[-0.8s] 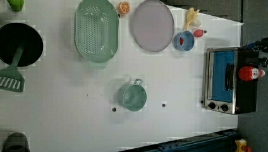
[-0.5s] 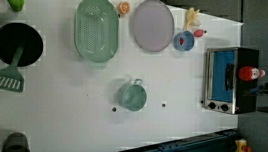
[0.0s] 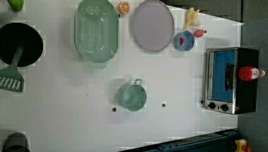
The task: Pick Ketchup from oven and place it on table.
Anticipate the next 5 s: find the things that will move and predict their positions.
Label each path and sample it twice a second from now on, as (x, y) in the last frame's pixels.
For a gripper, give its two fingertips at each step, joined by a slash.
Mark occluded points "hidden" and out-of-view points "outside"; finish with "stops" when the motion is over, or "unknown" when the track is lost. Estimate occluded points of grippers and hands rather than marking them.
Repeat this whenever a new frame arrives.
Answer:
red ketchup bottle: (250, 73) (250, 73) (250, 73) (250, 74) (251, 76) (253, 77) (256, 76) hidden hidden hidden hidden
black two-finger gripper: outside outside outside (260, 65)/(260, 83) (253, 67)/(253, 86) (252, 68)/(252, 86) (256, 69)/(256, 84) outside outside outside outside

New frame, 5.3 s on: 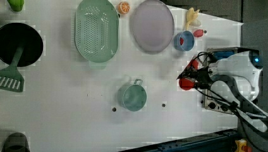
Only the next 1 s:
red ketchup bottle: (189, 79) (179, 83) (179, 81)
black two-finger gripper: (177, 79)/(191, 86) (172, 78)/(184, 89) (185, 66)/(197, 79)

